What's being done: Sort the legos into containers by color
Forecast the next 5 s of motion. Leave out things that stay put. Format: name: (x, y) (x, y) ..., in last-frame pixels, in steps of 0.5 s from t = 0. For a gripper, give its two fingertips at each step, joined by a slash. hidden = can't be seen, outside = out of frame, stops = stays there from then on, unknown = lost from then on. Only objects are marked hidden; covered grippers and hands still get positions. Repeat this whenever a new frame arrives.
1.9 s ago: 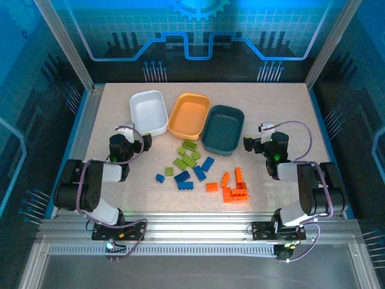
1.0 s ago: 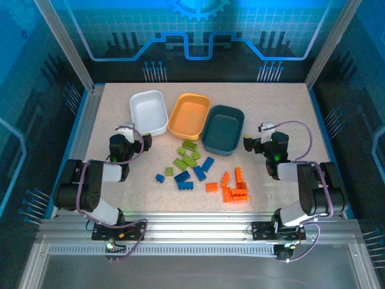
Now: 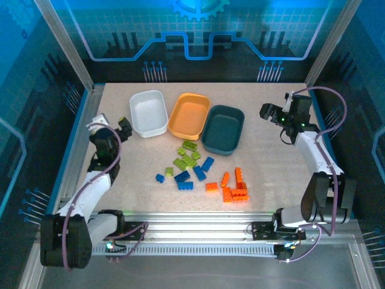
white container: (149, 113) (149, 113) (149, 113) (149, 113) (149, 113) (149, 113) (149, 113) (153, 114) (159, 115) (164, 115) (162, 117)
orange container: (189, 116) (189, 116) (189, 116) (189, 116) (189, 116) (189, 116) (189, 116) (192, 117) (197, 119) stops
dark teal container: (223, 130) (223, 130) (223, 130) (223, 130) (223, 130) (223, 130) (223, 130) (226, 131) (232, 131) stops
orange lego brick: (239, 175) (239, 175) (239, 175) (239, 175) (239, 171) (235, 151) (231, 131) (228, 124) (226, 124) (225, 125) (222, 126)
robot's left gripper: (101, 130)/(121, 120) (118, 135)/(138, 125) (141, 144)/(162, 138) (142, 146)/(163, 140) (140, 151)/(161, 145) (141, 151)/(162, 145) (125, 134)/(143, 122) (131, 124)/(143, 117) (139, 124)/(144, 123) (145, 124)/(147, 124) (147, 127)/(150, 128)
robot's right gripper: (265, 109)/(284, 116) (245, 142)/(263, 147) (237, 173)/(249, 174) (235, 174)/(244, 174) (238, 173)/(242, 173) (246, 149)/(251, 149) (232, 125)/(235, 126) (225, 119)/(229, 120) (223, 123)/(227, 124) (224, 123)/(228, 124) (220, 124)/(223, 124)

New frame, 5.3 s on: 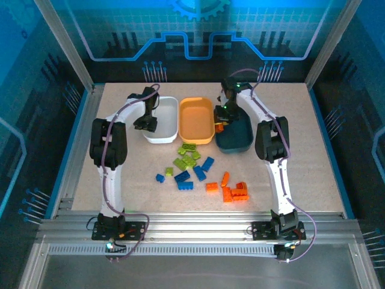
orange lego brick: (219, 126) (222, 133) (222, 132) (226, 131) stops
orange lego brick: (225, 179) (225, 179) (225, 179) (225, 179) (225, 179) (225, 179) (224, 168) (229, 144) (235, 132) stops
robot's left gripper: (142, 129)/(150, 131) (134, 122)/(147, 124) (133, 119)/(149, 119) (149, 133)/(166, 129) (154, 145)/(174, 139) (153, 145)/(172, 139) (153, 145)/(173, 139) (154, 143)/(174, 137) (151, 153)/(171, 148) (154, 156)/(173, 151) (152, 162)/(171, 156)
robot's right gripper: (216, 124)/(220, 124) (220, 131)/(223, 131) (219, 126)/(228, 127) (233, 152)/(245, 154) (223, 176)/(236, 177) (222, 179)/(229, 179) (222, 172)/(226, 173) (228, 134)/(232, 135) (230, 128)/(237, 129) (231, 132)/(243, 134) (210, 184)/(228, 181)

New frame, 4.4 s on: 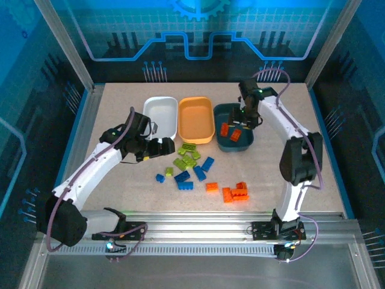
orange lego brick: (212, 187) (212, 187) (212, 187) (212, 187) (213, 187) (223, 170) (236, 146) (232, 144) (228, 143) stops
robot's left gripper: (153, 155)/(172, 150) (152, 162)/(171, 156) (151, 162)/(170, 156) (151, 167)/(169, 161) (151, 168)/(170, 162) (152, 168)/(170, 162) (152, 172)/(171, 166) (151, 174)/(170, 168) (148, 180)/(168, 175) (148, 179)/(165, 179) (153, 178)/(167, 179)
robot's right gripper: (231, 125)/(243, 127) (213, 182)/(231, 180) (205, 186)/(222, 183) (206, 187)/(221, 184) (207, 188)/(217, 186) (216, 173)/(226, 172) (234, 134)/(243, 137) (228, 127)/(242, 130) (230, 165)/(245, 168) (231, 179)/(245, 182) (235, 181)/(249, 186)

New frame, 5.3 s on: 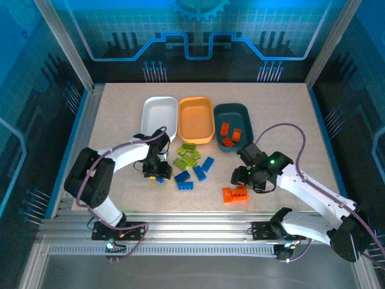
small blue lego brick: (160, 178) (160, 178) (161, 175) (169, 163) (177, 145) (187, 132) (199, 123) (201, 134) hidden hidden hidden
robot's left gripper: (156, 178)/(166, 179) (158, 178)/(164, 179) (159, 174)/(165, 174) (167, 166)/(173, 165) (175, 145)/(181, 142) (187, 132)/(192, 128) (196, 123)/(202, 120) (192, 130)/(204, 124) (210, 151)/(223, 155) (204, 159)/(217, 165) (203, 162)/(213, 167)
robot's right gripper: (236, 182)/(249, 186) (236, 182)/(249, 186) (233, 175)/(246, 179) (237, 181)/(252, 186) (238, 163)/(253, 169) (235, 161)/(250, 166) (240, 164)/(255, 170) (243, 170)/(259, 176) (251, 166)/(265, 173) (250, 167)/(264, 174) (250, 163)/(263, 170)

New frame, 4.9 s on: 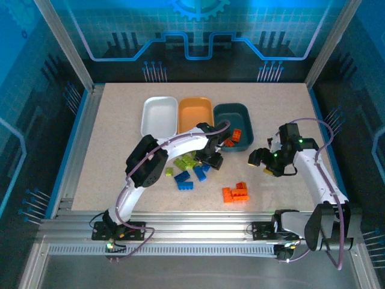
small orange lego brick: (241, 186) (241, 186) (241, 186) (241, 186) (241, 186) (241, 186) (241, 186) (241, 186) (241, 186) (239, 179) (239, 142)
blue lego brick: (208, 164) (207, 164) (207, 161) (205, 141) (200, 124) hidden hidden (198, 132) stops
robot's left gripper: (202, 163)/(214, 168) (205, 162)/(210, 165) (204, 163)/(210, 165) (203, 137)/(209, 138) (197, 124)/(203, 124) (192, 128)/(204, 129) (186, 131)/(201, 132) (184, 140)/(199, 140) (181, 145)/(196, 145) (176, 150)/(191, 149) (180, 160)/(195, 161)
robot's right gripper: (250, 163)/(263, 170) (250, 161)/(263, 168) (251, 161)/(263, 168) (250, 160)/(262, 167) (243, 166)/(257, 171) (240, 178)/(256, 182) (236, 179)/(249, 182) (234, 181)/(246, 184) (236, 184)/(246, 187) (237, 180)/(243, 182) (238, 135)/(244, 138)

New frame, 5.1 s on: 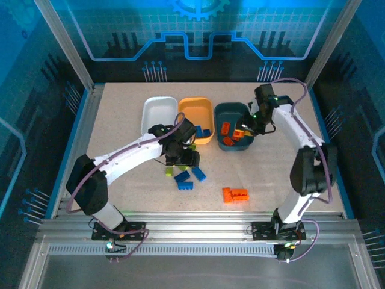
long orange lego brick: (239, 193) (239, 193) (239, 193) (239, 193) (239, 193) (238, 189) (237, 187) (237, 182) (236, 168) (232, 142) hidden
robot's left gripper: (179, 164)/(195, 164) (178, 172)/(194, 172) (180, 174)/(195, 174) (185, 172)/(200, 171) (186, 172)/(200, 171) (185, 173)/(200, 172) (185, 173)/(200, 172) (184, 173)/(199, 172) (184, 173)/(199, 171) (182, 173)/(197, 171) (180, 173)/(196, 171)
robot's right gripper: (238, 130)/(243, 133) (232, 126)/(243, 130) (235, 169)/(249, 172) (236, 192)/(256, 195) (233, 195)/(252, 197) (232, 195)/(249, 196) (227, 185)/(245, 186) (231, 185)/(244, 186) (228, 156)/(241, 158) (226, 130)/(239, 134) (229, 131)/(245, 133)

